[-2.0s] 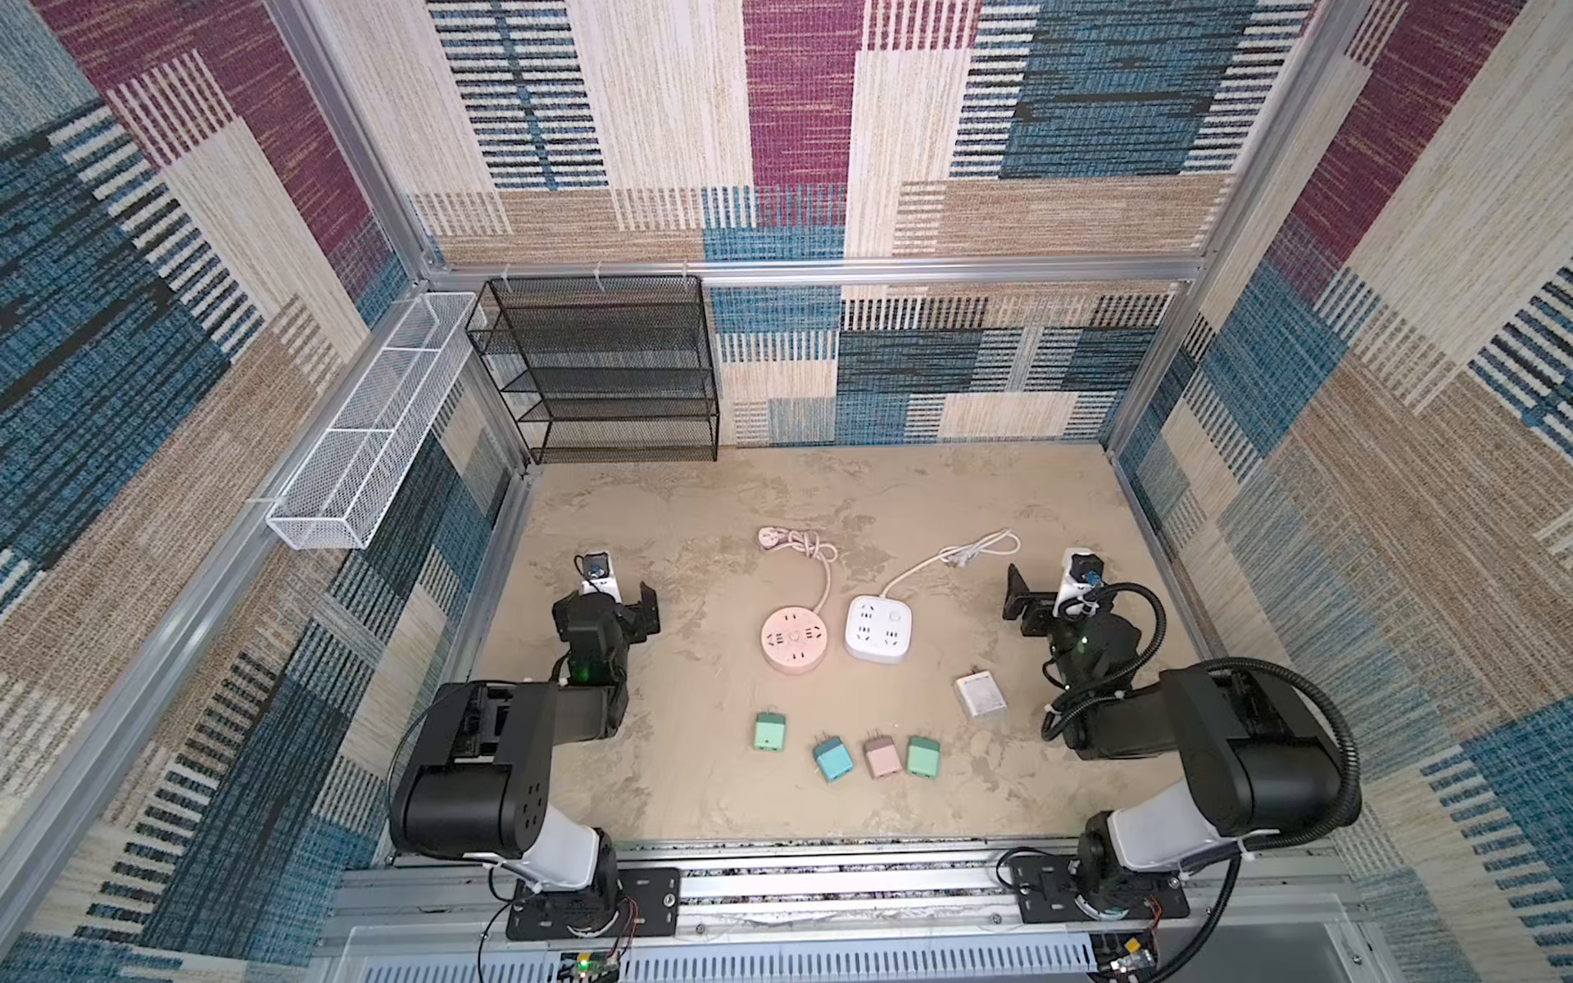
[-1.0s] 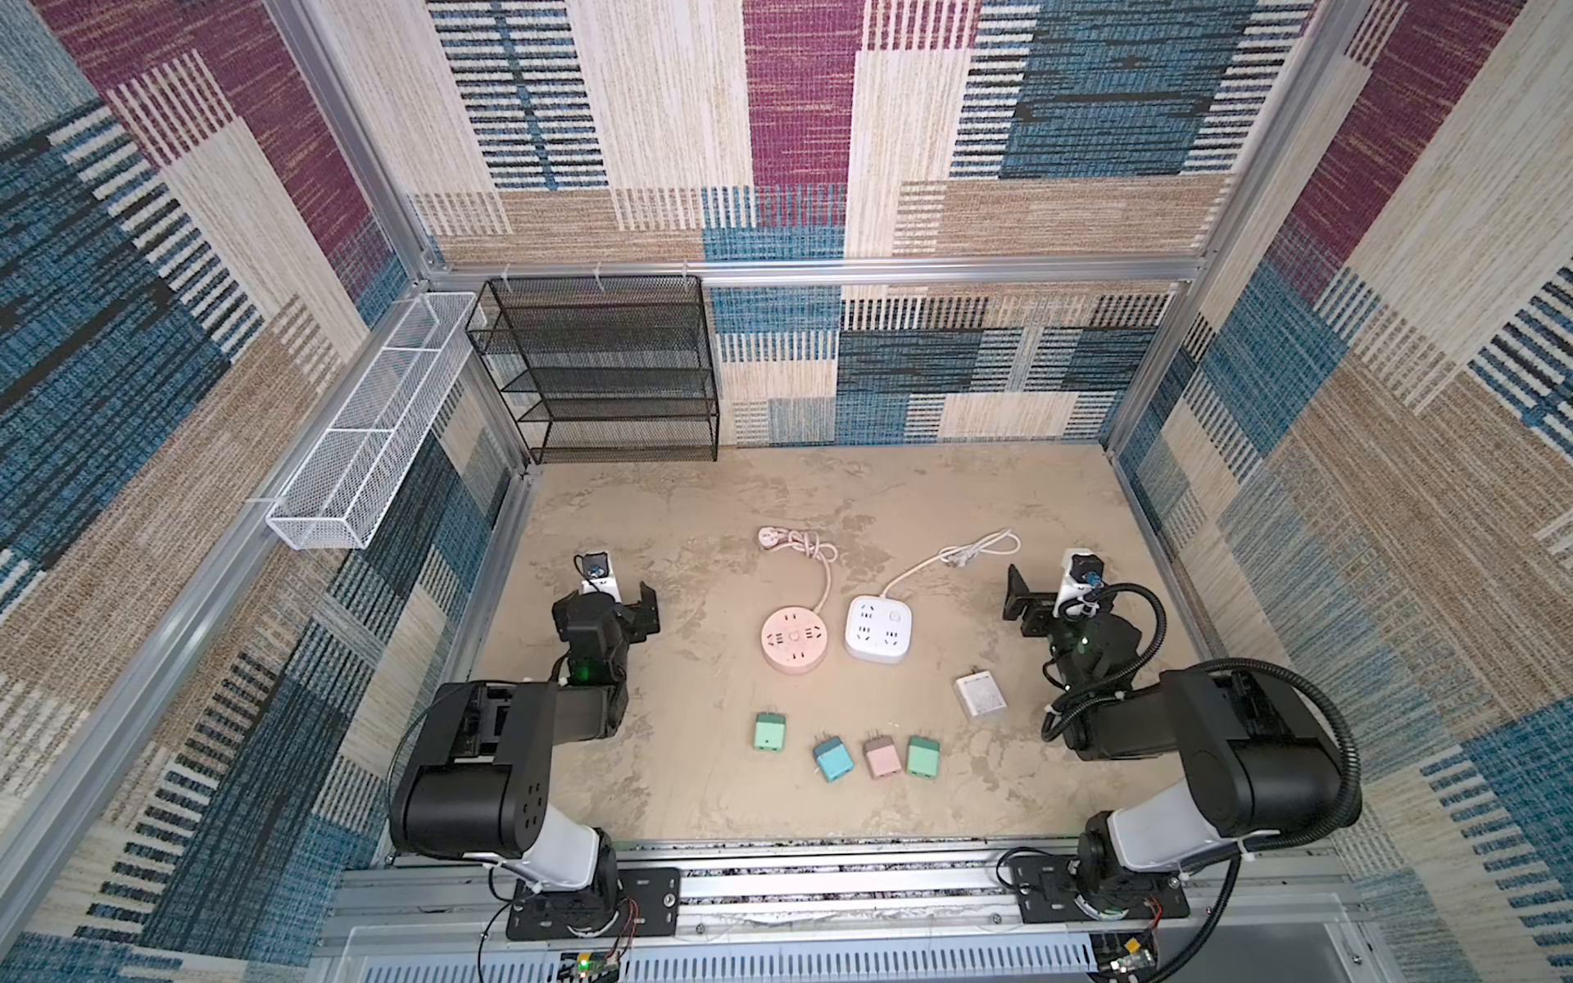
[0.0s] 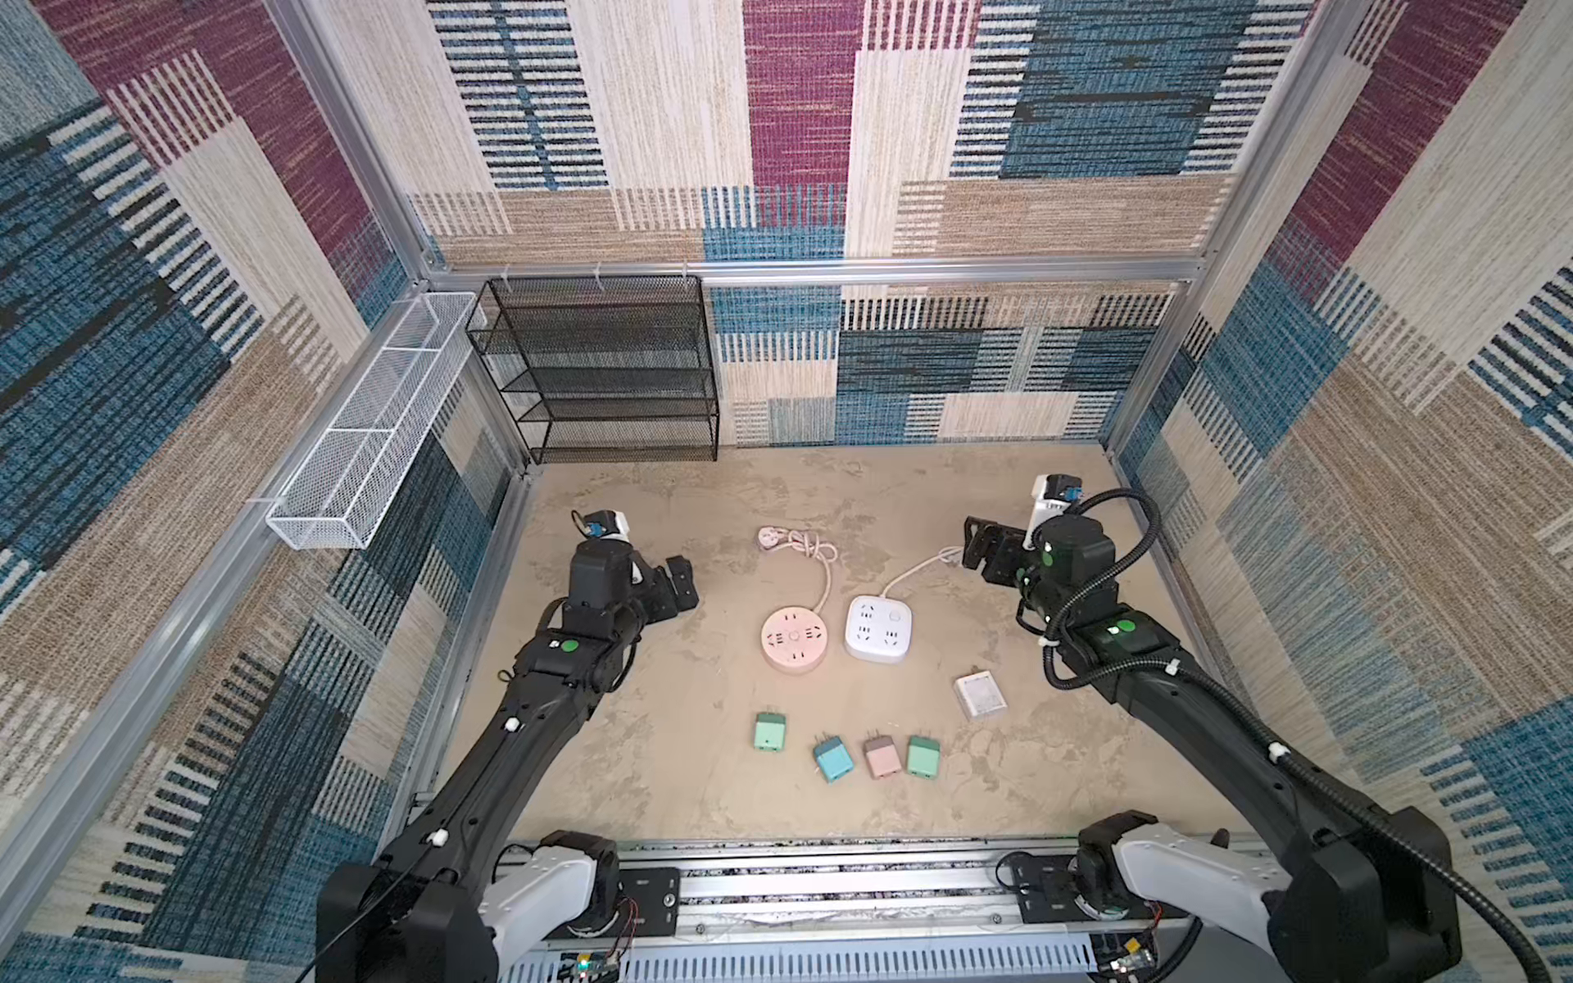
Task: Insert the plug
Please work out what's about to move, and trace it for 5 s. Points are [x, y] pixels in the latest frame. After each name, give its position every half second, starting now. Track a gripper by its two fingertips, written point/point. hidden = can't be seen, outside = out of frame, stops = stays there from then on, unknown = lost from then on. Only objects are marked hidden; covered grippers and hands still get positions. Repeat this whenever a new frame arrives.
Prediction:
green plug adapter: [769, 730] [769, 730] [769, 730] [769, 730] [769, 730] [769, 730] [769, 730] [771, 732] [768, 684] [769, 591] [799, 522]
robot's left gripper: [628, 584]/[688, 566] [694, 683]/[756, 670] [701, 713]/[765, 703] [731, 714]/[770, 713] [736, 711]/[781, 720] [744, 718]/[788, 728] [751, 723]/[791, 731] [762, 728]/[791, 734] [760, 702]/[787, 707] [739, 575]/[762, 566] [782, 515]/[790, 500]
robot's right gripper: [967, 522]/[1025, 534] [931, 602]/[989, 611] [894, 638]/[954, 643] [886, 634]/[944, 637] [890, 639]/[948, 642] [885, 640]/[942, 641] [886, 639]/[943, 640] [890, 641]/[947, 642] [882, 638]/[938, 637] [856, 572]/[900, 574] [866, 514]/[866, 535]

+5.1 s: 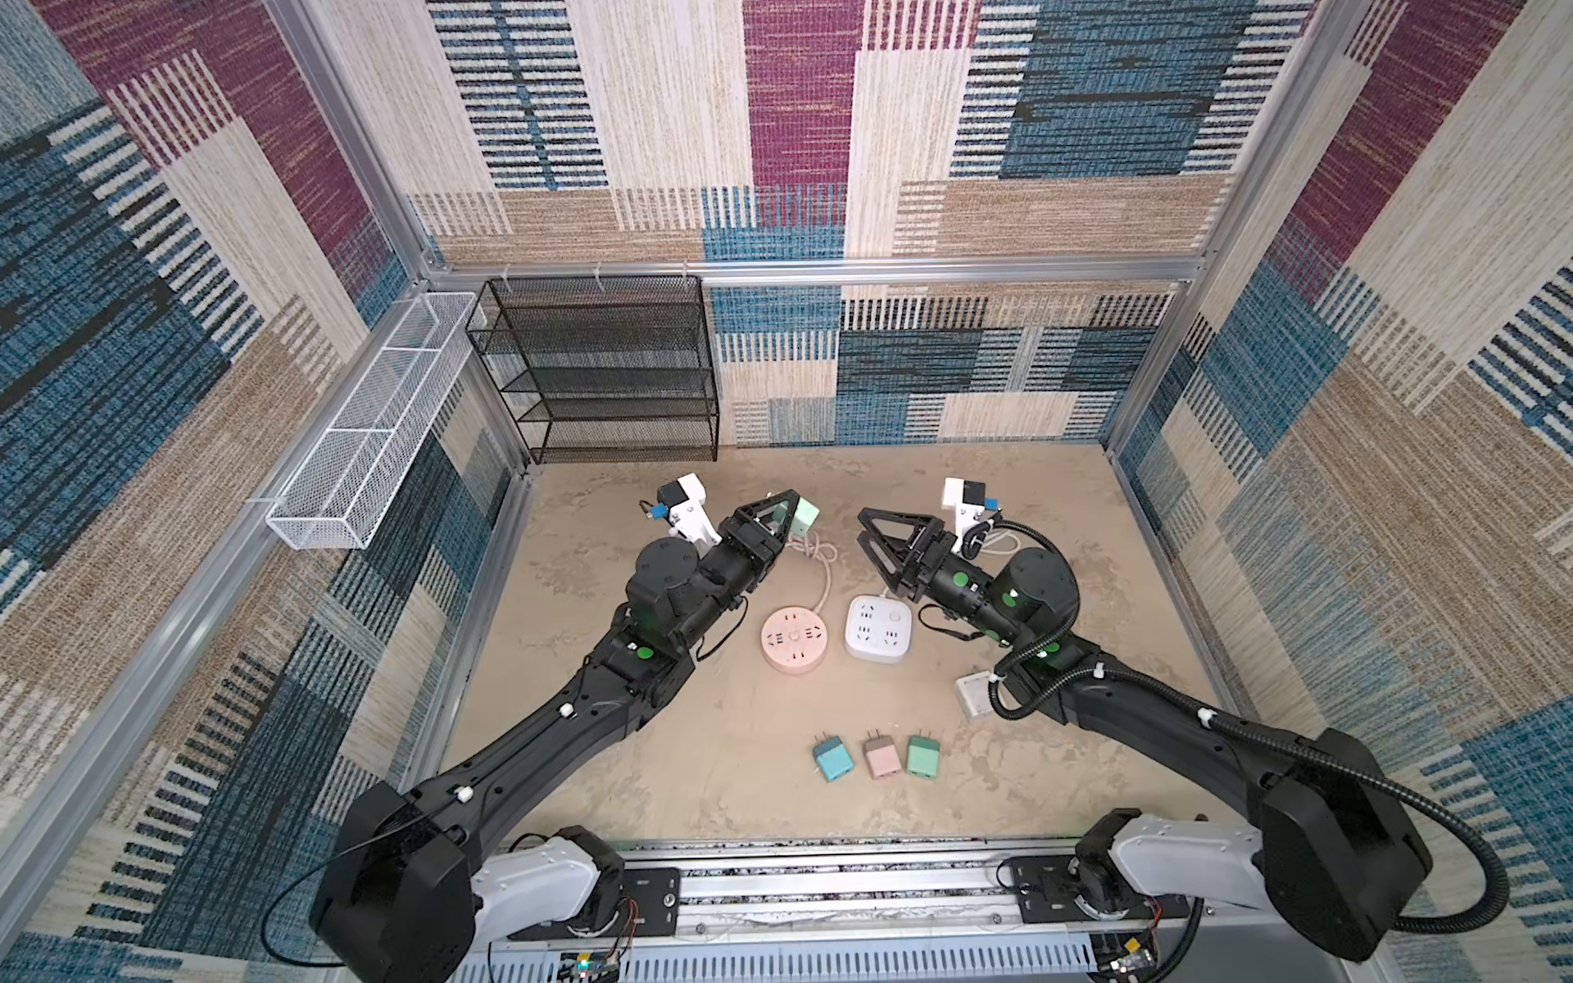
green plug adapter: [804, 514] [823, 514] [829, 516] [834, 518] [834, 519] [833, 519] [829, 506] [821, 491] [812, 522] [805, 559] [801, 580]
robot's left gripper: [789, 511]/[795, 496] [811, 507]/[815, 493] [818, 507]/[823, 494] [823, 509]/[829, 497] [821, 509]/[827, 497] [825, 507]/[830, 495] [822, 512]/[827, 495] [696, 541]/[738, 500] [673, 618]/[726, 589] [679, 655]/[731, 629] [684, 663]/[736, 638]
robot's right gripper: [862, 514]/[860, 537] [853, 507]/[845, 530] [850, 503]/[836, 528] [845, 502]/[829, 527] [842, 500]/[829, 521] [838, 504]/[830, 521] [836, 505]/[832, 518] [819, 485]/[833, 495] [796, 508]/[820, 509] [787, 564]/[813, 561] [783, 585]/[808, 581]

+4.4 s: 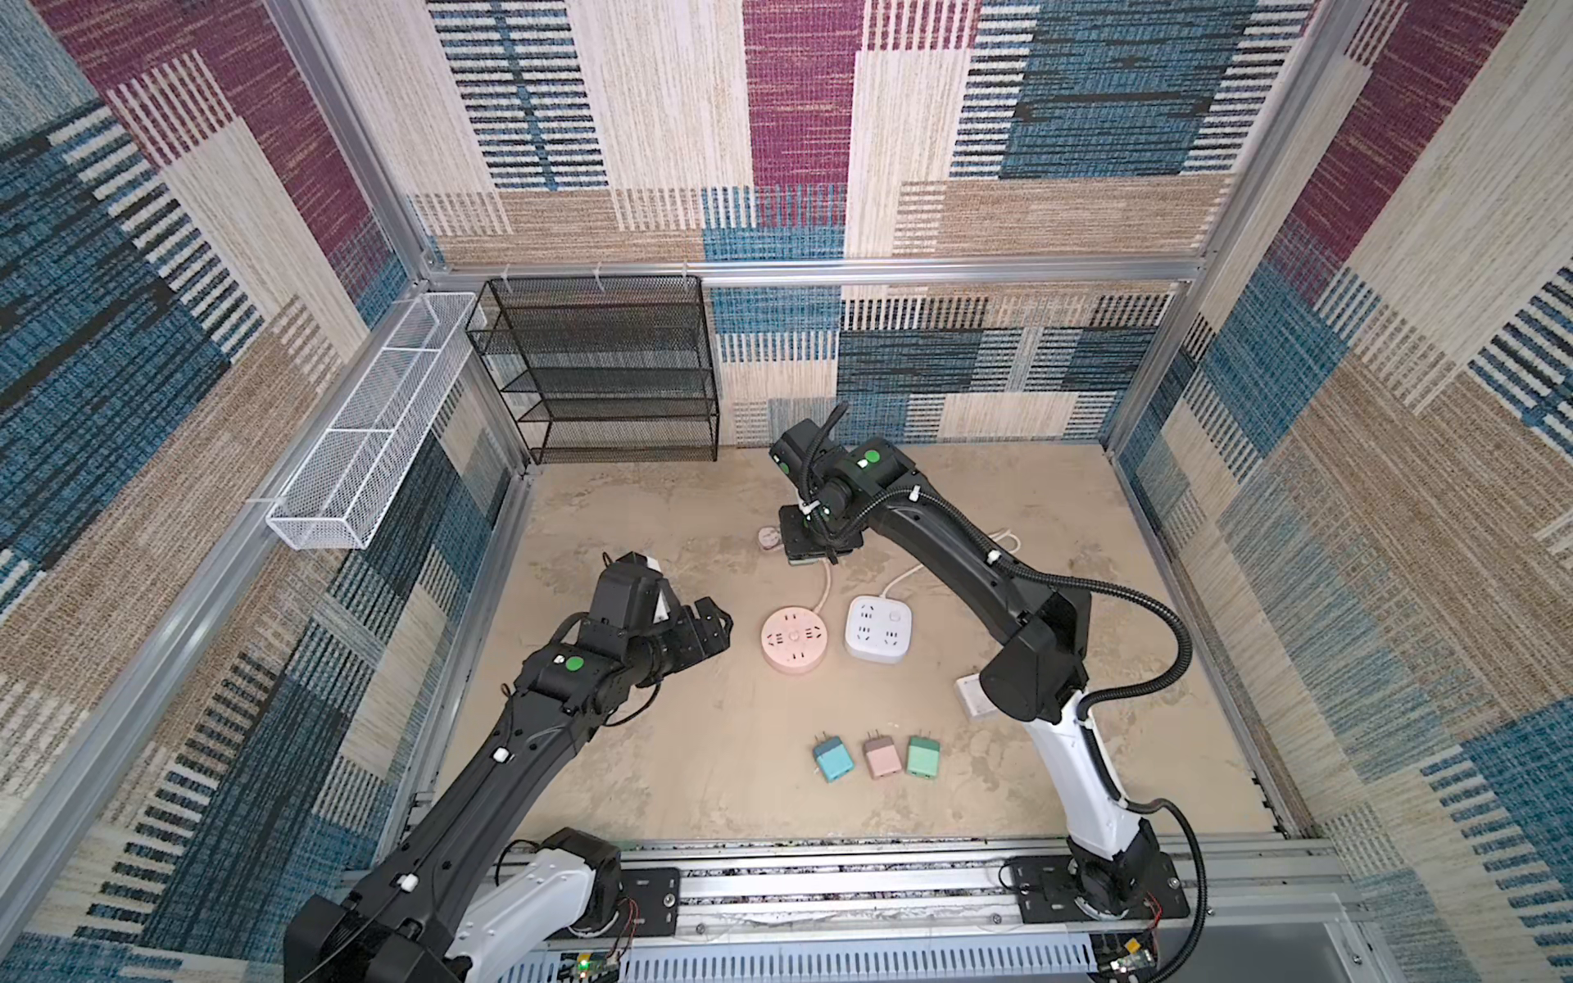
green plug adapter: [806, 553] [802, 575] [797, 596] [794, 606] [791, 609] [791, 610] [790, 611] [789, 611] [787, 610] [797, 613] [805, 621]
robot's left gripper: [677, 647]/[730, 621] [682, 661]/[734, 636] [684, 666]/[736, 641] [683, 670]/[735, 645] [682, 677]/[734, 652] stops
robot's right gripper: [789, 550]/[815, 548] [782, 579]/[808, 575] [780, 595]/[805, 590] [779, 603]/[803, 598] [780, 606]/[804, 601] [778, 608]/[802, 602] [777, 610]/[801, 604] [778, 615]/[801, 609] [778, 613]/[802, 606] [793, 610]/[818, 604] [792, 617]/[817, 613]

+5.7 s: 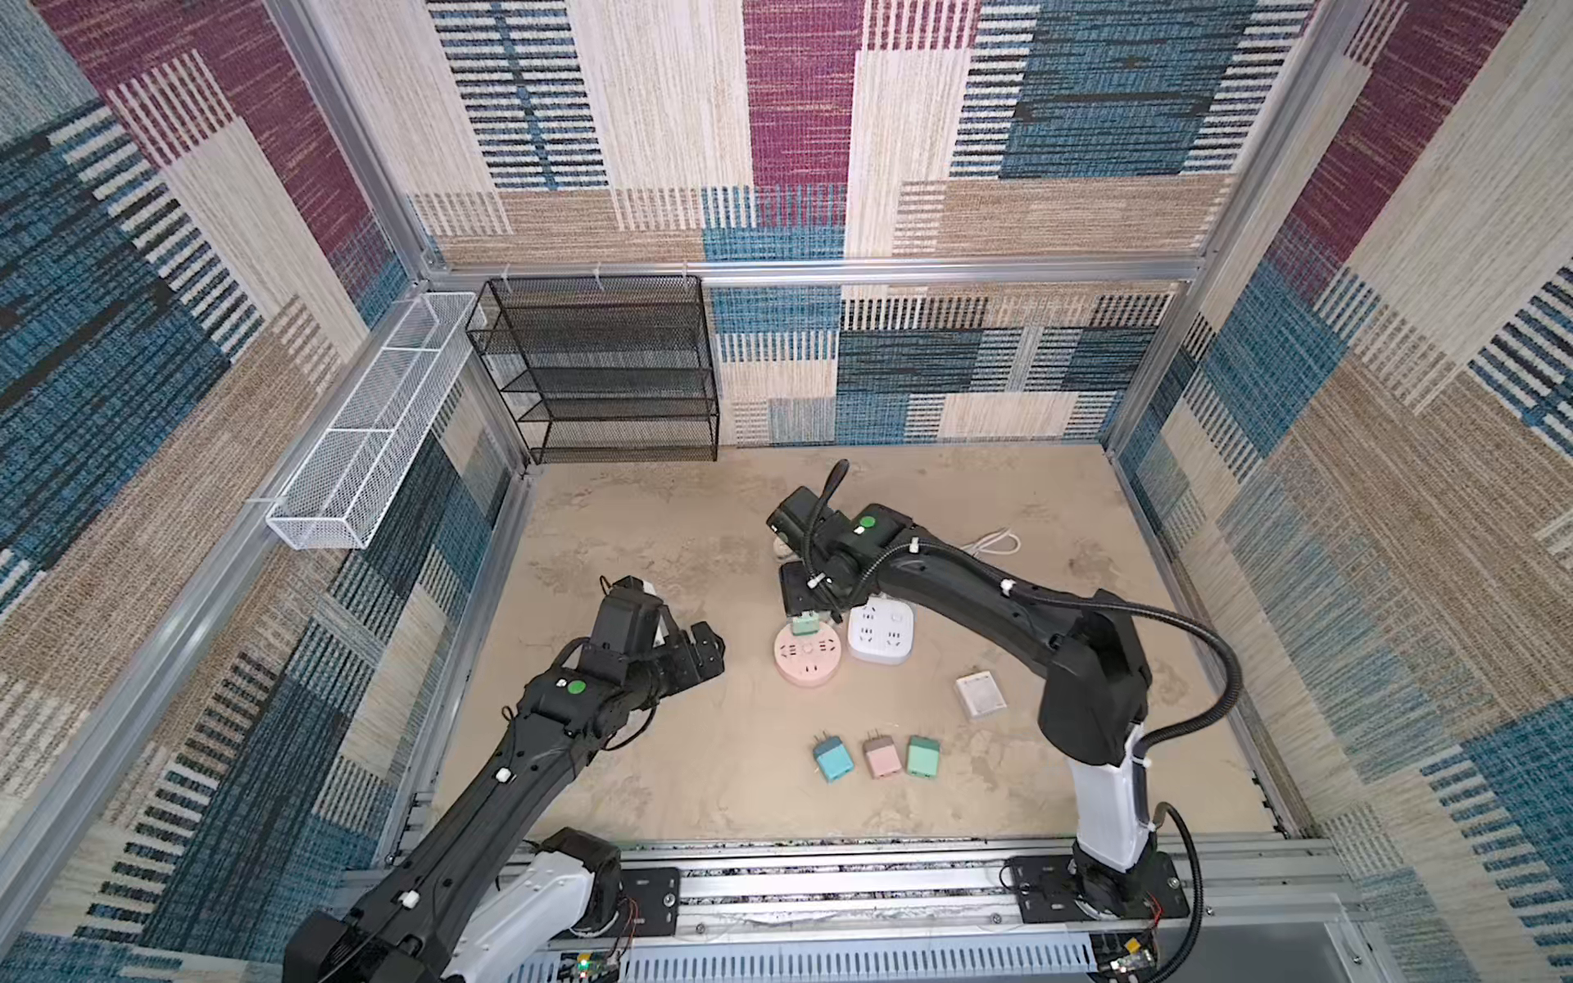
green plug adapter: [922, 757] [922, 757] [922, 757] [922, 757] [922, 757] [922, 757] hidden hidden hidden hidden [834, 675]
robot's left gripper: [666, 670]/[722, 645] [692, 652]/[747, 631] [714, 655]/[771, 645] [722, 665]/[777, 656] [721, 671]/[775, 662] [719, 672]/[773, 662] [721, 672]/[776, 661] [722, 670]/[777, 659] [723, 670]/[775, 660] [729, 660]/[778, 652] [770, 669]/[811, 661]
robot's right gripper: [791, 600]/[832, 594] [860, 643]/[900, 641] [918, 708]/[950, 713] [905, 734]/[943, 741] [884, 732]/[919, 736] [900, 747]/[941, 751] [902, 754]/[939, 759] [903, 765]/[939, 769] [912, 764]/[934, 767] [863, 700]/[890, 693] [819, 695]/[841, 677]

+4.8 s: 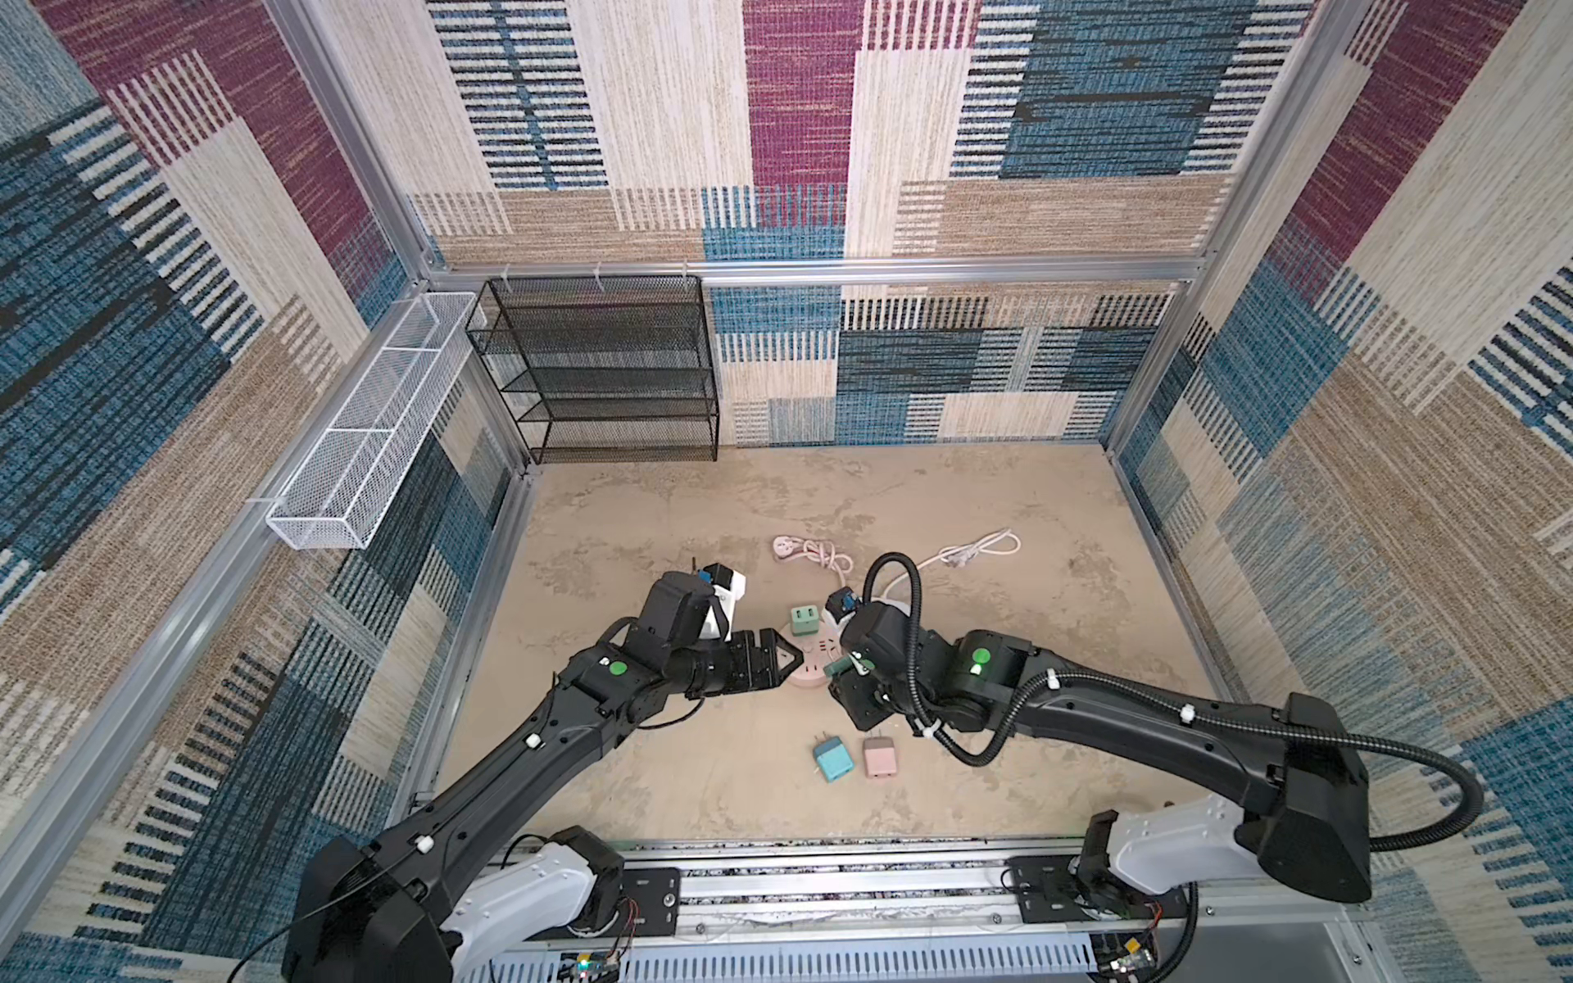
green plug adapter: [841, 673] [823, 678] [818, 676] [816, 676] [781, 632] [774, 570] [799, 563] stops
robot's left gripper: [758, 667]/[802, 658] [783, 667]/[818, 661] [807, 673]/[827, 669] [816, 677]/[825, 675] [768, 638]/[780, 632] [761, 574]/[768, 565] [783, 567]/[788, 557] stops
robot's right gripper: [833, 691]/[856, 676] [816, 697]/[837, 677] [811, 694]/[832, 674] [812, 698]/[832, 678] [811, 654]/[847, 630] [827, 554]/[853, 554] [838, 563]/[845, 572] [826, 553]/[830, 562] [827, 557]/[830, 567] [823, 555]/[824, 564] [812, 554]/[813, 563]

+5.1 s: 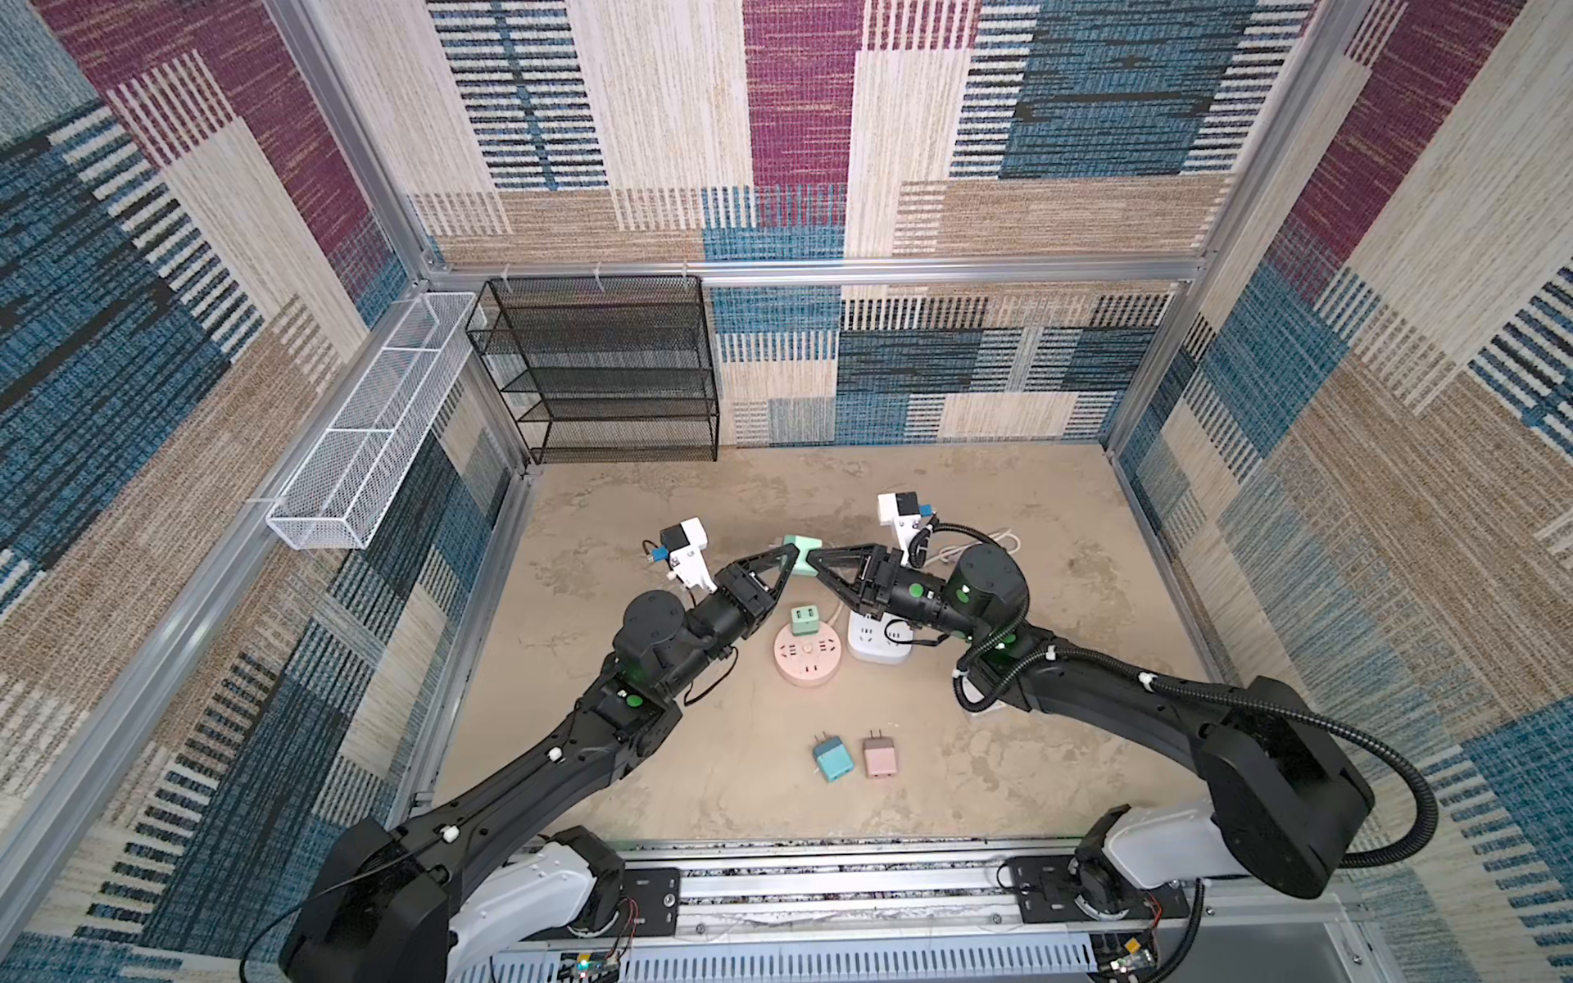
green plug adapter: [804, 553] [801, 548] [803, 548] [821, 564] [833, 590] hidden [834, 639] [827, 639] stops
robot's left gripper: [791, 557]/[795, 550] [793, 553]/[796, 545] [735, 553]/[757, 535] [678, 626]/[714, 616] [683, 646]/[717, 636] [696, 658]/[728, 647] [704, 663]/[733, 650] [711, 668]/[740, 656] stops
robot's right gripper: [808, 557]/[809, 565] [808, 554]/[808, 558] [805, 551]/[809, 555] [821, 566]/[835, 567] [833, 597]/[849, 596] [845, 619]/[862, 618] [831, 631]/[847, 630] [826, 627]/[842, 626] [823, 631]/[839, 630] stops

